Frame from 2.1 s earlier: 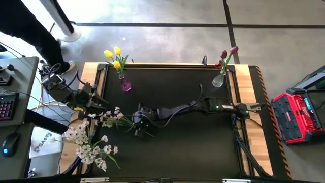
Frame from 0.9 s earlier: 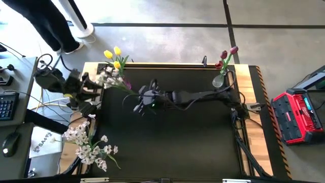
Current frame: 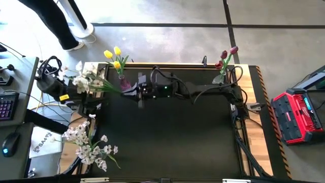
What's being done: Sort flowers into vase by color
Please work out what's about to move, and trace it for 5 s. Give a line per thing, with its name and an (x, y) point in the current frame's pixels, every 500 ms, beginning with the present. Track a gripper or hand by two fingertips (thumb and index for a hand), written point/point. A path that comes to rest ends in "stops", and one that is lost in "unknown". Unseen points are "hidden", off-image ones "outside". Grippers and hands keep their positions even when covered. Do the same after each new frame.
white flower sprig: (91, 82) (92, 84) (90, 93) (80, 115) (85, 130) (87, 134) (88, 136) (90, 137) (90, 139) (87, 143) (90, 147)
left gripper: (106, 89)/(105, 99) (109, 90)/(107, 96) (101, 103)/(100, 105) (91, 118)/(89, 120) (95, 132)/(93, 133) (94, 138)/(93, 139) (94, 143)/(92, 144) (91, 144)/(89, 145) (88, 144)/(86, 145) (87, 146)/(85, 148) (91, 148)/(89, 150)
right gripper: (121, 94)/(121, 92) (122, 96)/(122, 94) (125, 97)/(127, 91) (127, 98)/(129, 91) (127, 95)/(129, 91) (128, 97)/(130, 92) (129, 99)/(131, 93) (129, 100)/(131, 94) stops

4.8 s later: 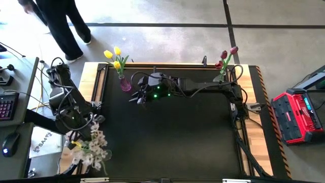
white flower sprig: (89, 145) (90, 150) (86, 152) stops
left gripper: (91, 148)/(89, 150) (91, 147)/(87, 150) (94, 145)/(80, 151) (99, 112)/(90, 122) (103, 96)/(100, 105) (110, 99)/(109, 105) (119, 99)/(119, 104) (129, 98)/(128, 103) (132, 98)/(131, 102) (133, 104)/(132, 107) (130, 104)/(129, 107)
right gripper: (128, 101)/(131, 95) (128, 103)/(131, 97) (128, 103)/(131, 98) (134, 95)/(135, 91) (139, 87)/(140, 84) (148, 83)/(148, 82) (158, 85)/(158, 83) (169, 86)/(169, 84) (177, 92)/(177, 90) (177, 99)/(177, 97) (178, 98)/(178, 97)
bystander's hand: (32, 12)/(28, 14) (19, 29)/(23, 33) (21, 26)/(26, 29) outside outside outside outside outside outside outside outside

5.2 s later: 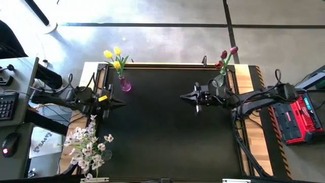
right gripper: (180, 97)/(180, 96) (192, 93)/(192, 92) (201, 92)/(201, 91) (204, 95)/(204, 94) (204, 99)/(204, 97) stops
operator's hand: outside outside outside outside outside outside outside outside (0, 155)/(7, 152) (0, 143)/(9, 135) (0, 143)/(9, 135)

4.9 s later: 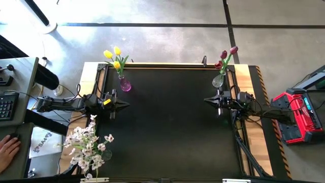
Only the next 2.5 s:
bystander's hand: outside (11, 52)/(18, 53) (37, 40)/(43, 41) (17, 38)/(23, 39) (9, 33)/(16, 35) (18, 25)/(23, 27)

